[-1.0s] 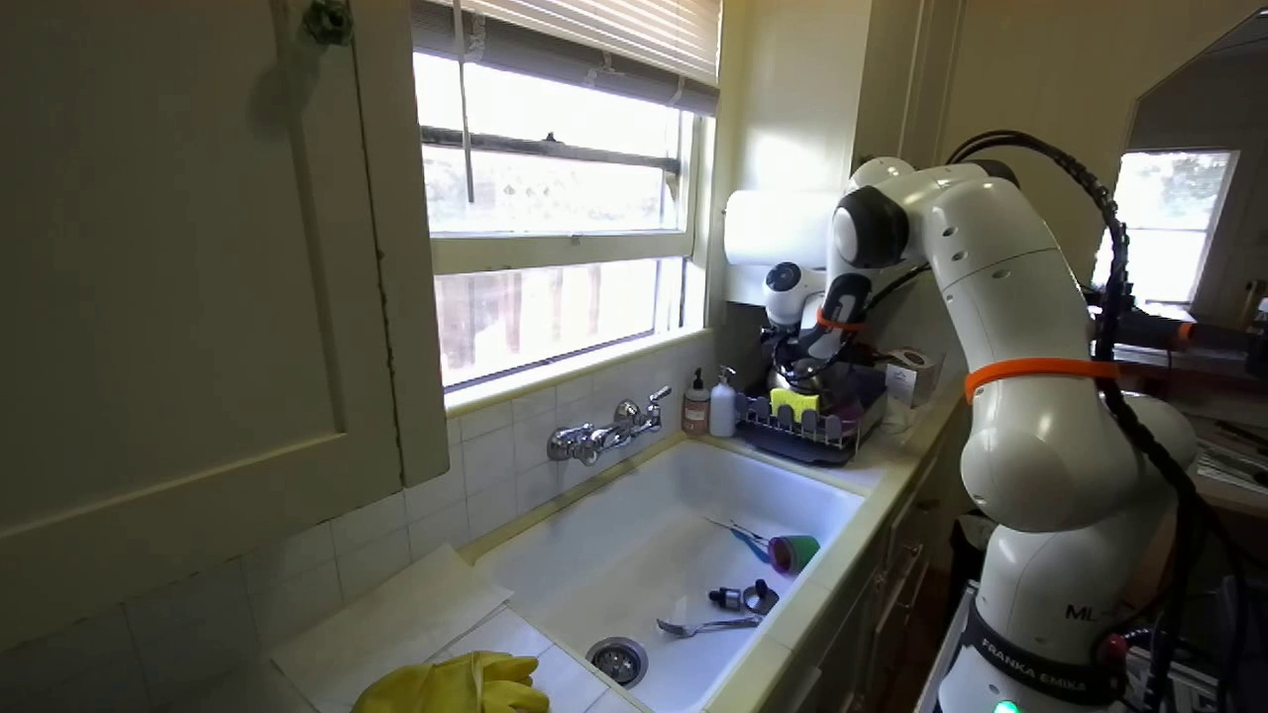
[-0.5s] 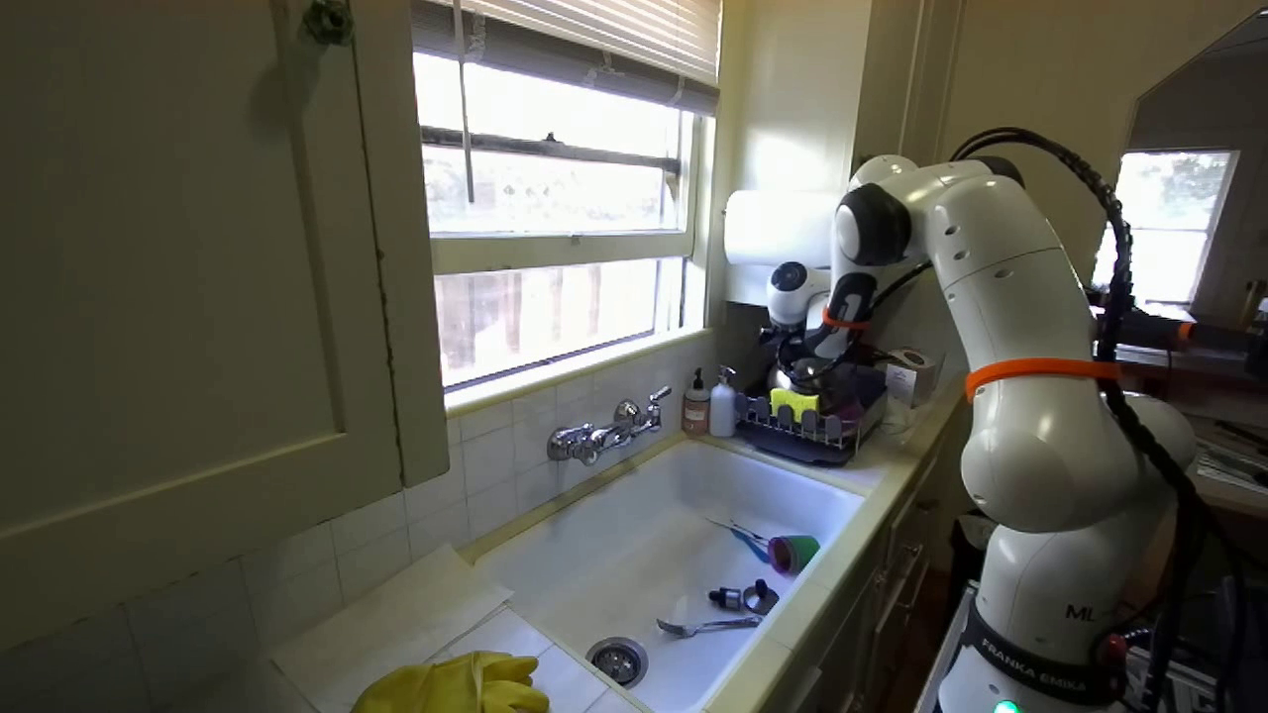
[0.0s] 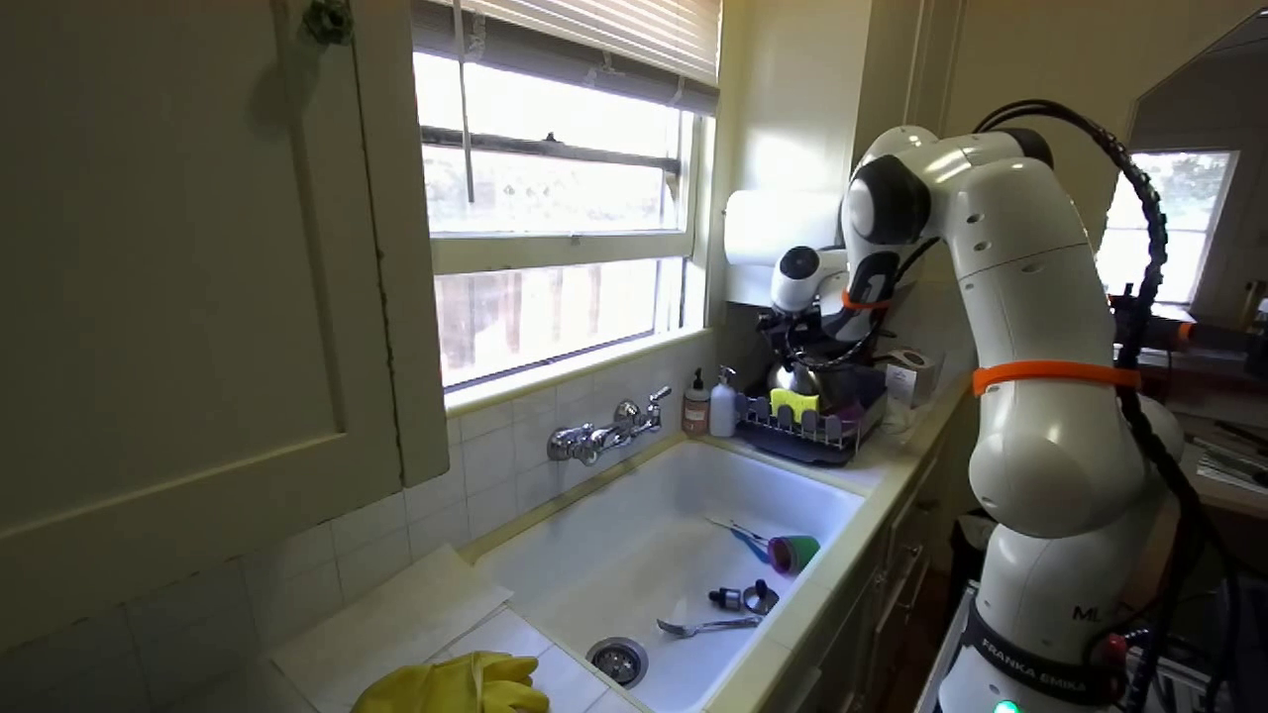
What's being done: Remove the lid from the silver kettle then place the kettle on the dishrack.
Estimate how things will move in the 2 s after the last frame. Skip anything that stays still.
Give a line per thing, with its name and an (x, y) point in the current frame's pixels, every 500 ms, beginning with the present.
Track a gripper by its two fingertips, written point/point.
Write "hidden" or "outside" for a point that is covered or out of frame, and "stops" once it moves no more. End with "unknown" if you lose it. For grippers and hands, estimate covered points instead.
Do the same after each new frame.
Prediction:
gripper: (803, 327)/(768, 333) (794, 332)/(758, 339) (797, 354)/(759, 363) (797, 368)/(759, 382) (786, 372)/(754, 390)

